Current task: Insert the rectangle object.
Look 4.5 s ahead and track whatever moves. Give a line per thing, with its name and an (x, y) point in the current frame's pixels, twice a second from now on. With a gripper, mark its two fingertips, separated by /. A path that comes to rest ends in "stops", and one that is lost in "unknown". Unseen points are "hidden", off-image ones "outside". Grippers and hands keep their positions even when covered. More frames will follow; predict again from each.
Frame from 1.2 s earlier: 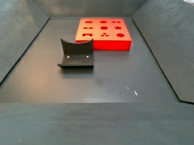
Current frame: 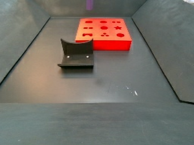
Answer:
purple rectangular block: (89, 0) (87, 3) (87, 6) (87, 7) (87, 8) (88, 10) (88, 11) (89, 13) (89, 16) (89, 20)
robot gripper: outside outside (89, 3)/(89, 2) (88, 4)/(88, 3) (87, 5)/(87, 4) (88, 7)/(88, 6) (88, 9)/(88, 7) (89, 11)/(89, 9) (89, 14)/(89, 13) (89, 19)/(89, 17)

